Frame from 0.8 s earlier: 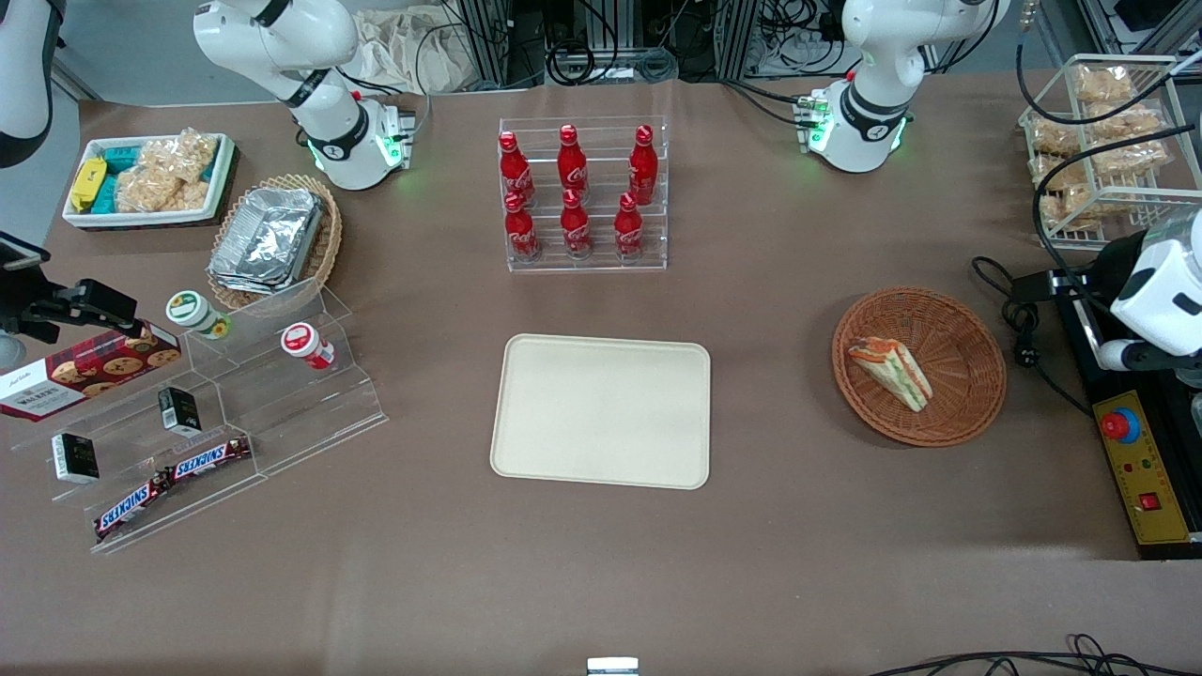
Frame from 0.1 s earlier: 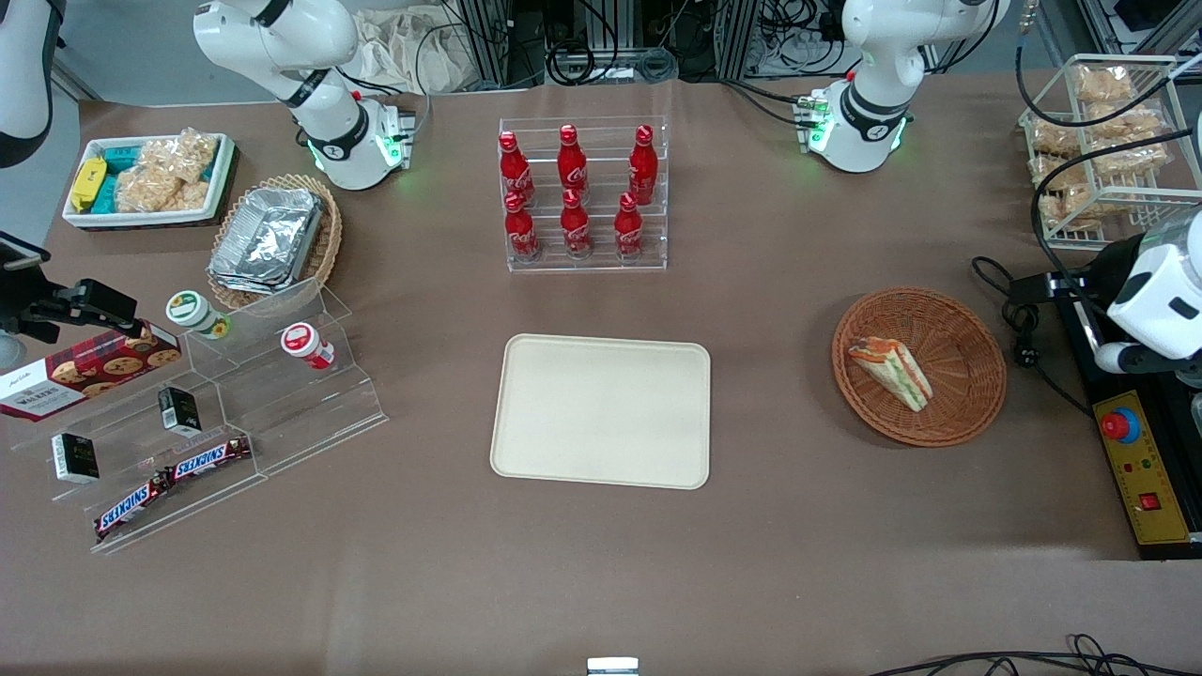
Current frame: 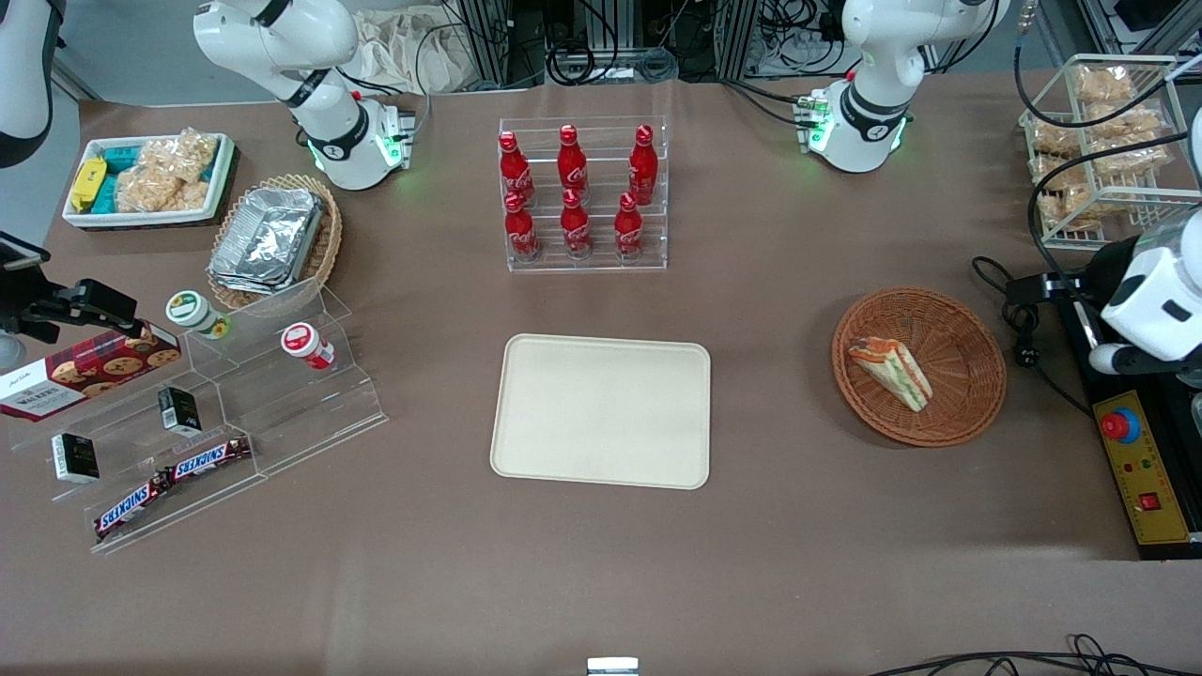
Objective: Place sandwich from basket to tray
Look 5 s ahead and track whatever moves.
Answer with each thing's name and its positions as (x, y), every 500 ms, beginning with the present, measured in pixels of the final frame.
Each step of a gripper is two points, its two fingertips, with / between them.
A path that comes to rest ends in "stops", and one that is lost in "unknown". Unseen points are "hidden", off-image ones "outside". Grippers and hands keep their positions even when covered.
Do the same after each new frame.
wrapped triangular sandwich: (890, 370) (890, 370) (890, 370) (890, 370) (890, 370) (890, 370) (892, 370) (918, 357) (851, 344) hidden hidden
gripper: (1010, 300)/(1082, 292) (971, 322)/(1036, 314) (924, 343)/(978, 328) (902, 388)/(944, 359) (886, 396)/(924, 364) (882, 388)/(914, 360) (896, 378)/(904, 370) (921, 363)/(930, 356) (852, 343)/(861, 340) (729, 366)/(738, 366) (682, 376)/(690, 376)

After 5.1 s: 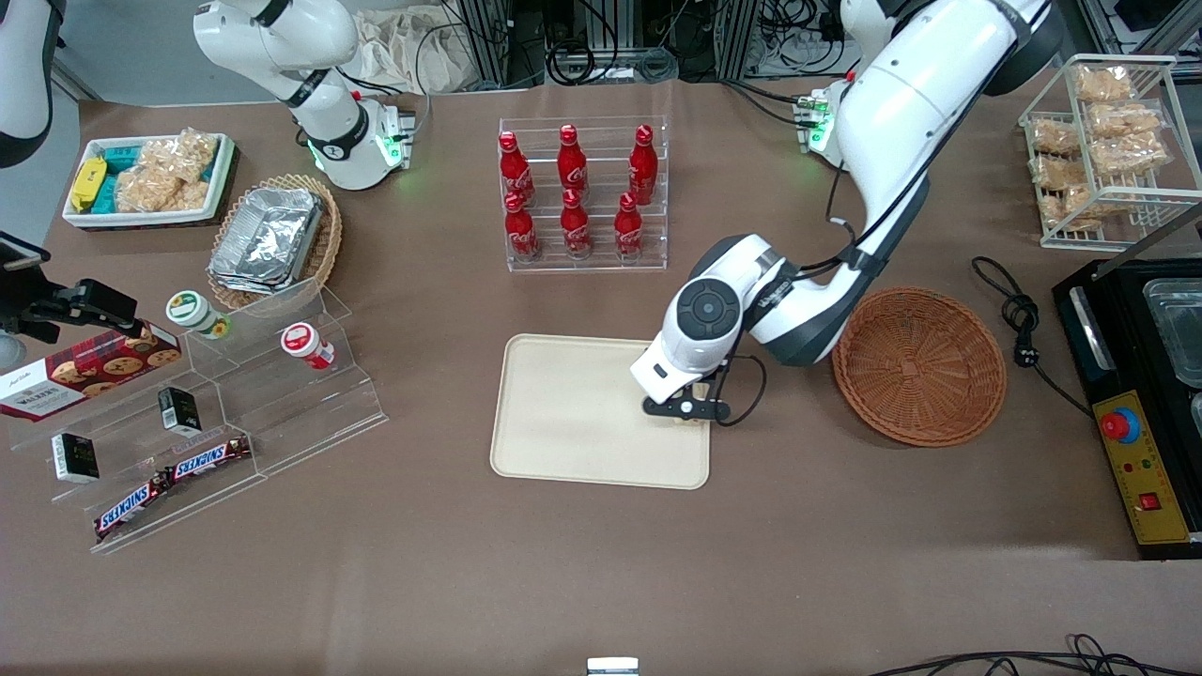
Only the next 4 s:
gripper: (677, 378)/(685, 378) (677, 401)/(685, 402) (667, 401)/(698, 402) (695, 384)/(751, 379) (816, 333)/(887, 330) (927, 304)/(1007, 298) (951, 307)/(1030, 299) (1001, 310)/(1080, 310) (1010, 321)/(1088, 322)

